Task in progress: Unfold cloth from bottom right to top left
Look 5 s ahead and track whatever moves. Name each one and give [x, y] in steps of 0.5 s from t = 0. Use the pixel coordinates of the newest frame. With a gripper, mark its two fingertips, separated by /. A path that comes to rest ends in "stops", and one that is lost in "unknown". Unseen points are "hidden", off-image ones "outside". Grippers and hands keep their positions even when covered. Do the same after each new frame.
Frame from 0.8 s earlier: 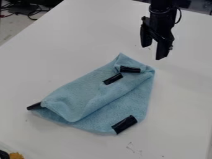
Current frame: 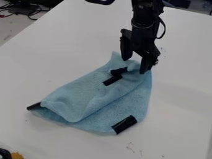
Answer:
light blue cloth with black taped corners: [101, 97] [101, 98] [101, 98] [101, 98] [101, 98] [101, 98] [101, 98] [101, 99] [102, 98] [103, 96] [105, 94]
black robot gripper: [126, 60]/[143, 73] [129, 50]/[147, 65] [133, 40]/[151, 56] [124, 49]/[143, 63] [107, 70]/[128, 81] [103, 73]/[122, 83] [99, 75]/[117, 84] [96, 79]/[112, 86] [99, 78]/[109, 84] [101, 68]/[109, 72] [103, 59]/[108, 61]

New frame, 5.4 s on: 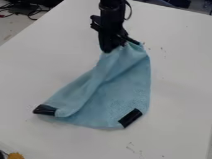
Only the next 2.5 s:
light blue cloth with black taped corners: [106, 92] [102, 83] [94, 79] [91, 79] stops
black robot gripper: [104, 51]/[108, 52] [85, 38]/[88, 39] [67, 33]/[70, 35] [59, 33]/[63, 35] [56, 34]/[61, 37] [53, 28]/[62, 39]

